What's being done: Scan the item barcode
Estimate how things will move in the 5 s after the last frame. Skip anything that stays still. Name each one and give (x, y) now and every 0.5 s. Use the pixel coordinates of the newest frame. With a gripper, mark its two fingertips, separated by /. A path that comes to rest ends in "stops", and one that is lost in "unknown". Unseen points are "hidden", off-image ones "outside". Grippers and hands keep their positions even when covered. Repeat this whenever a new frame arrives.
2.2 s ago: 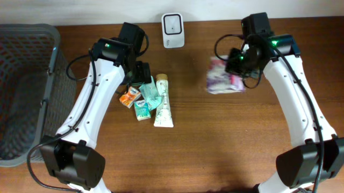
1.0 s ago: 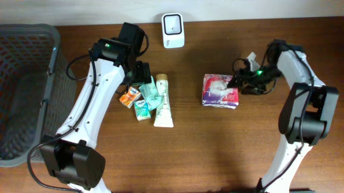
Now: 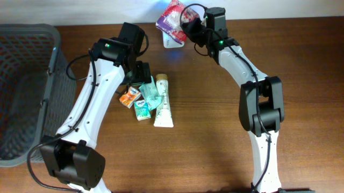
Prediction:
pink and purple packet: (176, 20) (246, 34) (321, 68) stops
white tube with gold cap: (163, 101) (163, 101) (163, 101) (163, 101) (163, 101) (180, 103) (199, 105) (209, 102) (214, 97) stops
robot's right gripper: (184, 27)/(184, 27) (292, 37)/(292, 37) (317, 29)/(319, 51) (187, 71)/(205, 72) (159, 84)/(174, 84) (202, 87)/(216, 87) (206, 98)/(222, 98) (214, 76)/(225, 73) (207, 89)/(223, 84) (212, 87)/(212, 87) (215, 90)/(222, 93)

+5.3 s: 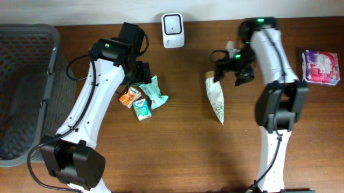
white tube with gold cap: (215, 96) (216, 98) (210, 95) (203, 89) (202, 82) (201, 75) (197, 69) (194, 64) (209, 71) (224, 79) (221, 83)
robot's right gripper: (216, 81)/(235, 84) (207, 98)/(223, 95) (205, 81)/(205, 82) (206, 83)/(217, 86) (214, 93)/(232, 95) (204, 95)/(204, 95) (199, 70)/(199, 70) (192, 70)/(192, 70) (189, 72)/(189, 72) (234, 79)/(235, 79) (198, 93)/(215, 88)

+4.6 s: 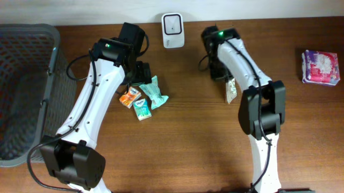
white tube with gold cap: (228, 80) (218, 84) (211, 77) (194, 41) (177, 39) (239, 59) (318, 86) (319, 91) stops
mint green wipes pouch: (154, 93) (154, 93) (154, 93) (154, 93) (154, 93) (154, 93) (154, 93) (154, 93) (154, 93) (166, 90) (187, 85)
robot's right gripper: (230, 79)/(230, 79) (198, 82)/(221, 76) (208, 85)/(220, 83) (189, 33)/(189, 33) (175, 38)/(175, 38) (259, 31)/(259, 31) (343, 95)/(343, 95) (319, 75)/(328, 90) (192, 66)/(211, 65) (149, 96)/(159, 94) (195, 89)/(208, 87)

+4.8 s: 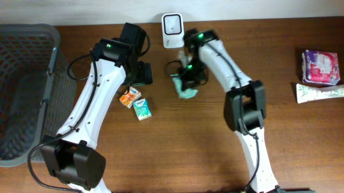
mint green wipes pouch: (184, 85) (193, 86) (201, 87) (202, 89) (202, 90) (202, 90) (200, 91) (189, 41) (185, 42) (208, 76) (213, 91)
robot's right gripper: (180, 92)/(181, 92) (216, 74)/(217, 74) (214, 78)/(214, 78) (204, 87)/(204, 87) (203, 84)/(203, 84) (201, 77)/(209, 76) (199, 90)/(202, 90) (187, 42)/(187, 42) (184, 43)/(184, 43) (227, 83)/(229, 83) (190, 87)/(206, 83)

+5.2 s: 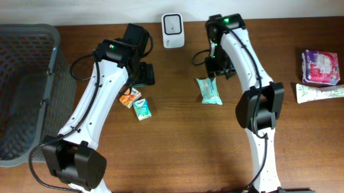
mint green wipes pouch: (210, 91) (209, 91) (185, 35) (223, 38) (323, 84) (332, 110) stops
small teal tissue pack: (142, 109) (142, 109) (142, 109) (142, 109) (142, 109) (142, 109) (142, 109) (142, 109) (142, 109) (141, 109) (167, 103)
robot's left gripper: (118, 84)/(146, 80) (118, 84)/(146, 80) (118, 84)/(146, 80) (118, 84)/(146, 80) (118, 84)/(146, 80) (118, 84)/(146, 80) (118, 84)/(146, 80) (118, 75)/(146, 71) (33, 67)/(67, 51) stops
robot's right gripper: (212, 81)/(224, 79) (210, 89)/(210, 89) (178, 14)/(178, 14) (224, 18)/(224, 18) (340, 98)/(340, 98) (270, 67)/(282, 80) (186, 72)/(207, 77) (180, 76)/(201, 80) (146, 95)/(160, 93) (144, 110)/(154, 107) (172, 101)/(172, 101)

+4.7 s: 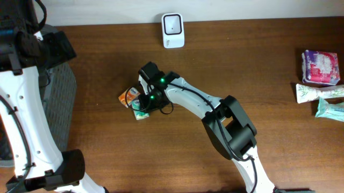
small teal tissue pack: (140, 109) (185, 99) (205, 98) (207, 101) (197, 103) (180, 104) (173, 97) (167, 90) hidden (179, 21) (181, 17)
robot's right gripper: (141, 111)/(148, 108) (195, 93)/(195, 93) (180, 104)/(195, 98) (198, 96)/(207, 93) (176, 93)/(176, 93) (193, 102)/(201, 106) (188, 104)/(196, 104) (168, 90)/(168, 90) (177, 78)/(177, 78) (180, 15)/(180, 15) (179, 17)/(179, 17)

